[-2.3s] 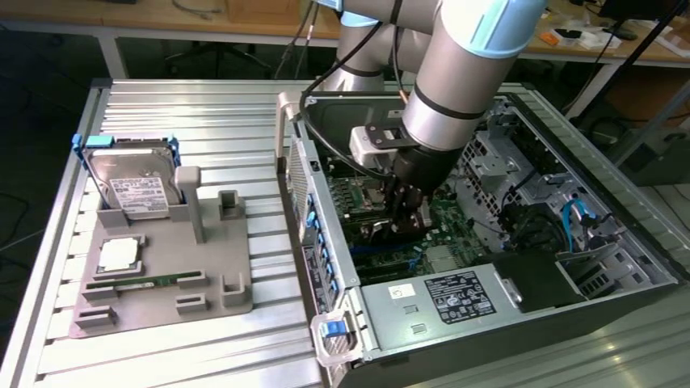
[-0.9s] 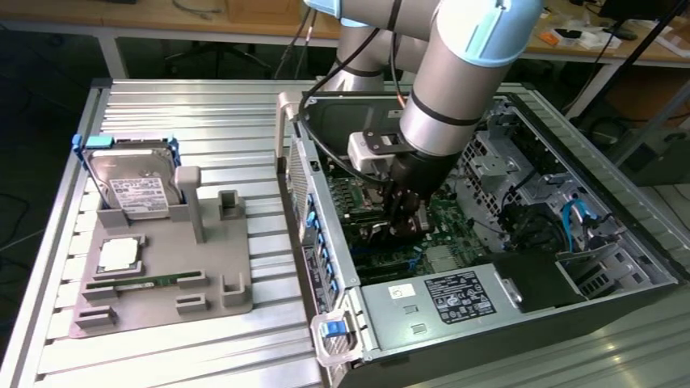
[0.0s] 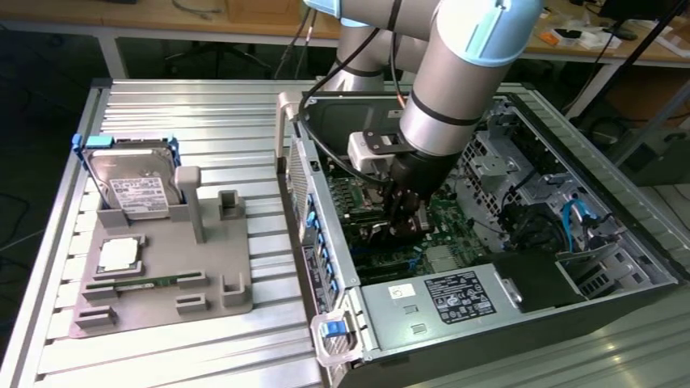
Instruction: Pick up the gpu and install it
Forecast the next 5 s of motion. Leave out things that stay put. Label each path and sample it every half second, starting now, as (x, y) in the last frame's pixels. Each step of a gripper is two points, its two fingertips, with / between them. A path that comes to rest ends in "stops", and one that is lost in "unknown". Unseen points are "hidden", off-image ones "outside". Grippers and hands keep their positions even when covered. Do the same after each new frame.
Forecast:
gripper: (384, 226)/(388, 235) (384, 226)/(388, 236) (383, 229)/(386, 238) (383, 229)/(386, 238) (383, 229)/(386, 238) (382, 227)/(387, 239) (383, 218)/(391, 239) (386, 210)/(395, 231) (387, 208)/(396, 229) (388, 209)/(396, 228) (391, 216)/(393, 221)

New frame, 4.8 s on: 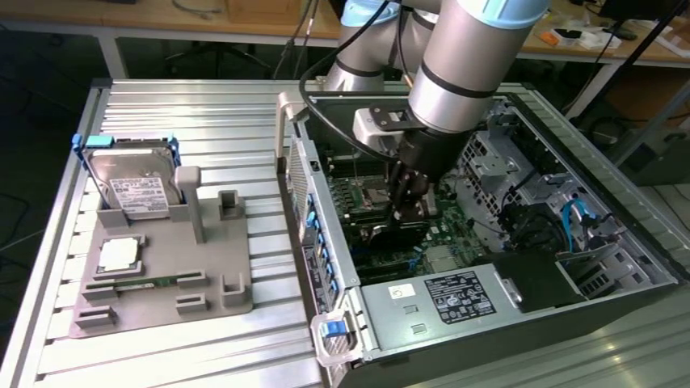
gripper: (389, 212)/(394, 225) (391, 218)/(392, 219) (390, 221)/(390, 221) (389, 225)/(389, 225) (388, 226)/(388, 226) (388, 226)/(388, 227) (389, 222)/(389, 222) (385, 220)/(385, 220) (379, 219)/(379, 219) (370, 219)/(370, 219) (367, 219)/(367, 219)

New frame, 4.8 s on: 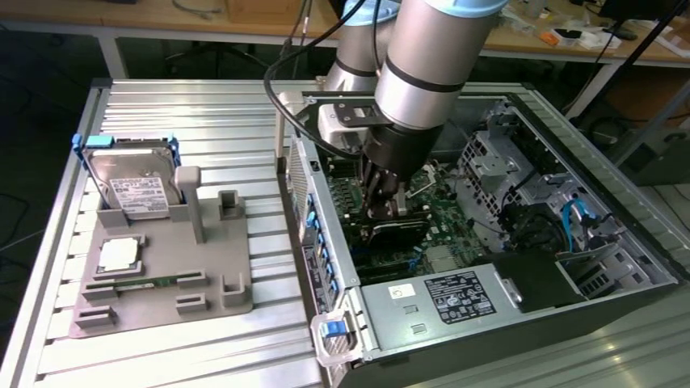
gripper: (367, 219)/(367, 219) (367, 219)/(367, 219) (367, 219)/(367, 219) (365, 219)/(365, 219) (356, 218)/(356, 218) (346, 217)/(346, 217) (340, 215)/(340, 216) (335, 216)/(335, 216) stops

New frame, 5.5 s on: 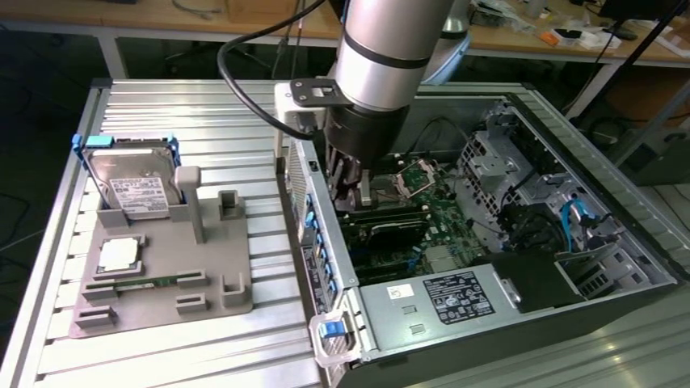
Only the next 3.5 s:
gripper: (335, 212)/(335, 212) (335, 215)/(335, 215) (334, 217)/(334, 218) (337, 212)/(337, 212) (351, 208)/(351, 208) (370, 207)/(370, 207) (380, 206)/(380, 207) (380, 206)/(380, 206)

